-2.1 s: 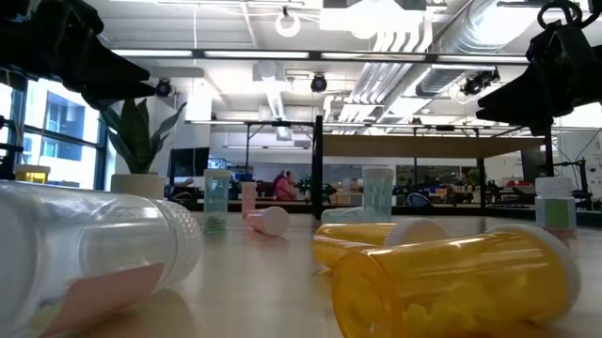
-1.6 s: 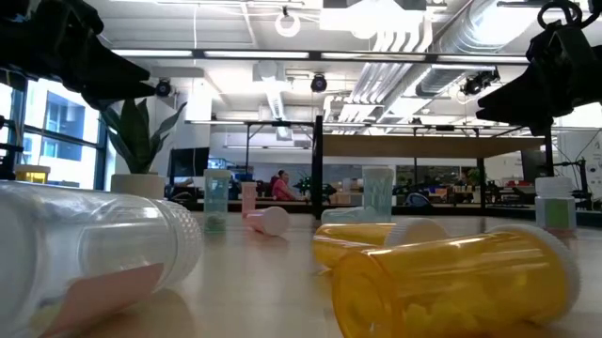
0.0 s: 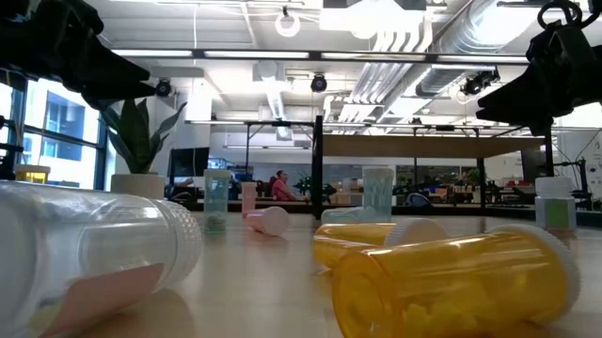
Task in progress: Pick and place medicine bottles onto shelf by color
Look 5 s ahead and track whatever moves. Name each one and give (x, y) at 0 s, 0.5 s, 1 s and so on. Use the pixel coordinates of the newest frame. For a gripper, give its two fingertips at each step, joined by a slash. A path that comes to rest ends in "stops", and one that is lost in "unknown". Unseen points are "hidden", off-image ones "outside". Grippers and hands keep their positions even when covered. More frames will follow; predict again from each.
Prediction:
robot's left gripper: (154, 91)/(150, 79) (155, 89)/(150, 81) (155, 89)/(150, 80) (155, 89)/(150, 80) (156, 80)/(152, 70) (175, 28)/(176, 16) (223, 88)/(230, 86) (250, 124)/(262, 123) (247, 156)/(263, 154) (241, 171)/(258, 171) (241, 181)/(258, 183)

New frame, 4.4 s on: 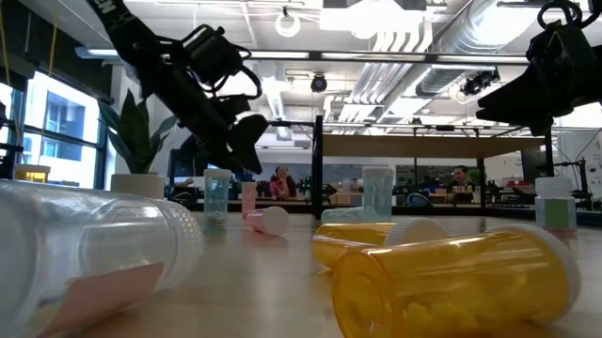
small pink medicine bottle: (248, 200) (248, 200) (248, 200) (247, 200) (278, 131) (309, 62) (327, 93) (338, 117) (339, 123) stops
robot's left gripper: (242, 168)/(259, 168) (242, 178)/(259, 179) (242, 182)/(255, 183) (245, 182)/(252, 183) (277, 108)/(284, 108) (299, 46)/(306, 46) (323, 77)/(329, 77) (332, 102)/(337, 102) (335, 114)/(340, 114) (330, 116)/(336, 116) (331, 116)/(339, 116)

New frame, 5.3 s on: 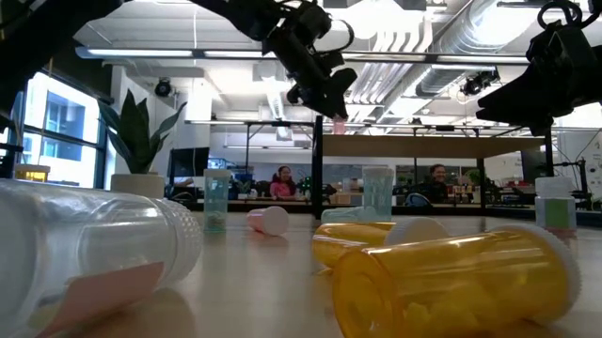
robot's left gripper: (328, 109)/(339, 109) (305, 48)/(315, 45) (291, 69)/(299, 65) (282, 66)/(287, 58) (269, 49)/(273, 36) stops
robot's right gripper: (476, 108)/(475, 118) (476, 108)/(475, 118) (476, 108)/(475, 118) (476, 108)/(475, 118) (476, 108)/(475, 118) (474, 59)/(469, 74) outside/(453, 25) (418, 49)/(404, 69) (398, 106)/(379, 120) (375, 148)/(358, 157) (377, 173)/(360, 179)

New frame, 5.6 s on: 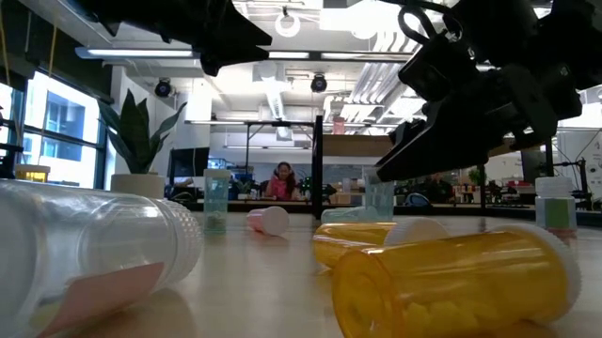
light blue medicine bottle: (378, 197) (374, 190) (362, 52) (412, 9) (393, 74) (379, 115) (379, 128) stops
robot's left gripper: (268, 53)/(272, 42) (268, 54)/(271, 43) (268, 54)/(271, 43) (268, 54)/(271, 43) (267, 58)/(270, 47) (266, 59)/(270, 48) (266, 59)/(270, 48) (266, 59)/(270, 48) (266, 59)/(270, 48) (265, 65)/(268, 54) (258, 74)/(259, 64)
robot's right gripper: (374, 181)/(363, 184) (369, 167)/(361, 170) (365, 30)/(364, 33) (403, 26)/(409, 28) (384, 68)/(390, 71) (369, 111)/(375, 113) (375, 124)/(381, 125) (374, 124)/(383, 125) (378, 103)/(387, 105) (399, 76)/(402, 85) (403, 60)/(400, 74)

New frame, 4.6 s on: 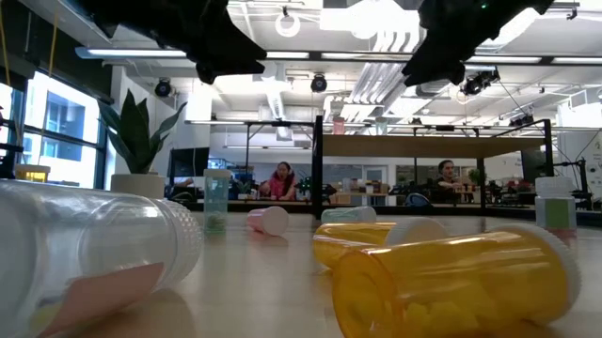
robot's left gripper: (264, 68)/(267, 58) (256, 73)/(255, 63) (215, 67)/(211, 39) outside (122, 53)/(120, 38) (66, 97)/(68, 84) (2, 172)/(11, 171) (13, 204)/(27, 212) (13, 218)/(32, 230) (30, 224)/(48, 232) (36, 224)/(49, 230)
robot's right gripper: (404, 76)/(405, 86) (404, 46)/(400, 62) (408, 31)/(402, 48) (409, 31)/(402, 48) (411, 35)/(404, 52) (412, 37)/(405, 53) stops

